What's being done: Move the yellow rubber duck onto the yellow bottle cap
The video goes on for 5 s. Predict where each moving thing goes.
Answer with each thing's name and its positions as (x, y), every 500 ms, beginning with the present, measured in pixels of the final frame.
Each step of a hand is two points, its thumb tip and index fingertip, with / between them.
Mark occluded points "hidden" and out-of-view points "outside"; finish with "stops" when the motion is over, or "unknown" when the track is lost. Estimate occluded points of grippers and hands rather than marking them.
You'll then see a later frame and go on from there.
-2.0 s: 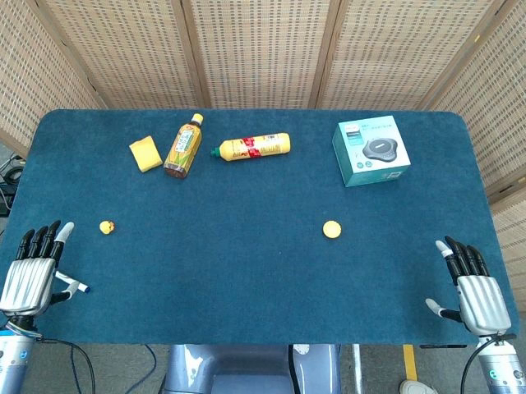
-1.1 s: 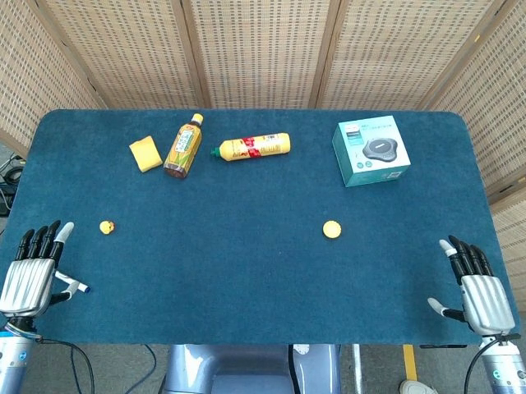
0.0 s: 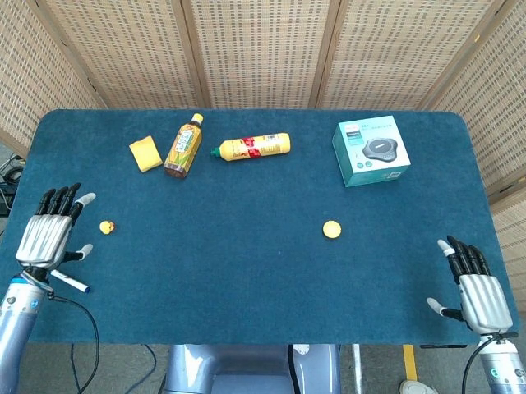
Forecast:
left robot hand: (90, 246)/(93, 195) (88, 233)/(92, 199) (93, 236)/(98, 210) (97, 238)/(101, 215) (101, 238)/(106, 216) (101, 239)/(104, 220) (103, 240)/(106, 222) (107, 239)/(111, 223) (104, 242)/(108, 226) (104, 242)/(107, 227) (107, 237)/(110, 222)

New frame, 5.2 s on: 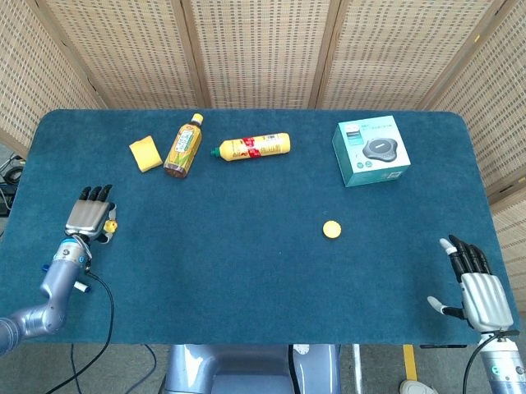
yellow rubber duck: (110, 226) (156, 212) (223, 214) hidden hidden (281, 230) stops
left robot hand: (109, 234)/(113, 218) (154, 221)/(159, 204) (219, 223)/(227, 208) (257, 227)/(267, 214) (278, 236)/(287, 223) (276, 232)/(302, 196) (223, 226)/(242, 177) (134, 237)/(140, 178) (95, 270)/(94, 212) (94, 269)/(94, 211) (99, 270)/(102, 213)
right robot hand: (429, 298)/(441, 240) (434, 295)/(447, 238) (440, 291)/(456, 236) (450, 291)/(468, 236) (461, 293)/(483, 239) (462, 293)/(484, 238) (451, 295)/(470, 239) (434, 294)/(445, 240) (411, 284)/(412, 239) (323, 258)/(311, 228) (287, 241)/(275, 210)

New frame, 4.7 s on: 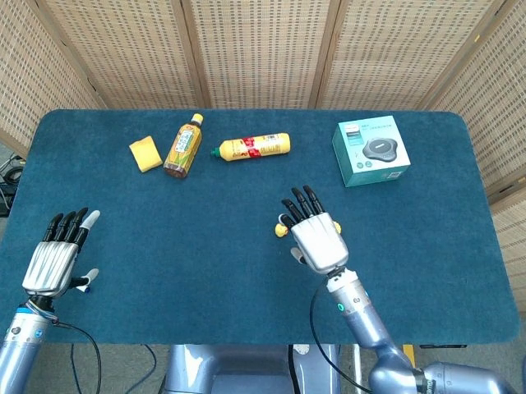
left robot hand: (96, 271)/(98, 213) (102, 270)/(105, 213) (106, 268)/(110, 211) stops
right robot hand: (293, 250)/(280, 220) (284, 236)/(272, 203) (280, 234)/(270, 206) (282, 236)/(274, 212) (281, 236)/(274, 216) (280, 236)/(275, 220) (280, 236)/(277, 223) (280, 236)/(278, 224) (280, 233)/(278, 220) (291, 226)/(288, 212) (313, 226)/(309, 212)

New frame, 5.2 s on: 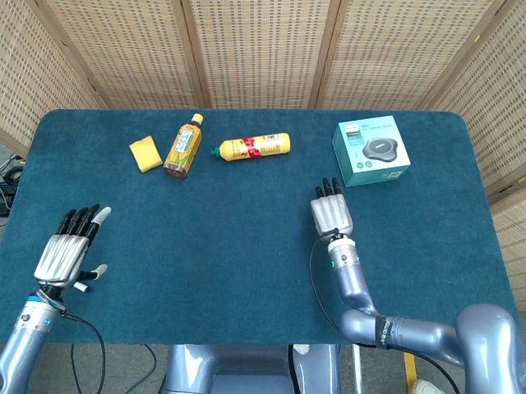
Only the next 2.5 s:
left robot hand: (105, 266)/(109, 209) (105, 267)/(109, 210) (106, 267)/(111, 210) (106, 267)/(109, 209) (103, 267)/(105, 210) (97, 274)/(98, 216)
right robot hand: (322, 228)/(319, 214) (330, 232)/(327, 218) (332, 232)/(329, 218) (336, 231)/(329, 208) (351, 233)/(345, 189) (388, 263)/(390, 209)

